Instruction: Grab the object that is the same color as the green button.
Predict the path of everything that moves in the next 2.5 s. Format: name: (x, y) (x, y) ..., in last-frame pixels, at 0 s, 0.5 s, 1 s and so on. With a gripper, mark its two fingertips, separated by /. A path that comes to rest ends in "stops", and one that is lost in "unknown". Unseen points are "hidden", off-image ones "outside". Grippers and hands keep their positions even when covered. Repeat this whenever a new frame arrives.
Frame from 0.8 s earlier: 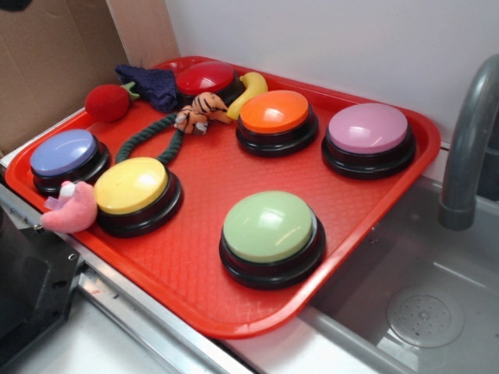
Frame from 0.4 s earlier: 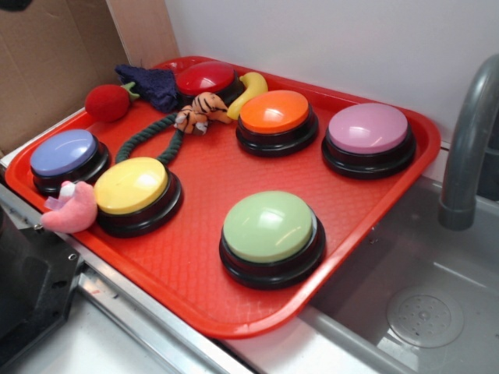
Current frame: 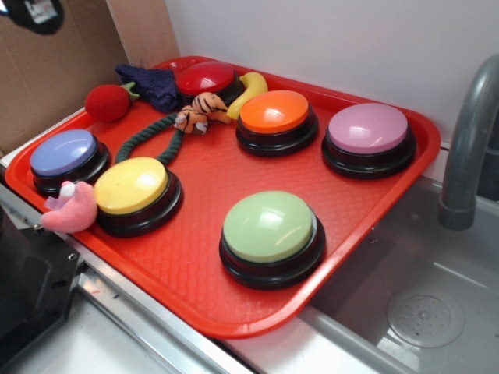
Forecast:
robot's right gripper: (17, 12)/(54, 25) (62, 52)/(98, 66) (96, 94)/(132, 110) (114, 127)/(149, 141) (133, 135)/(158, 145) (139, 139)/(152, 143)

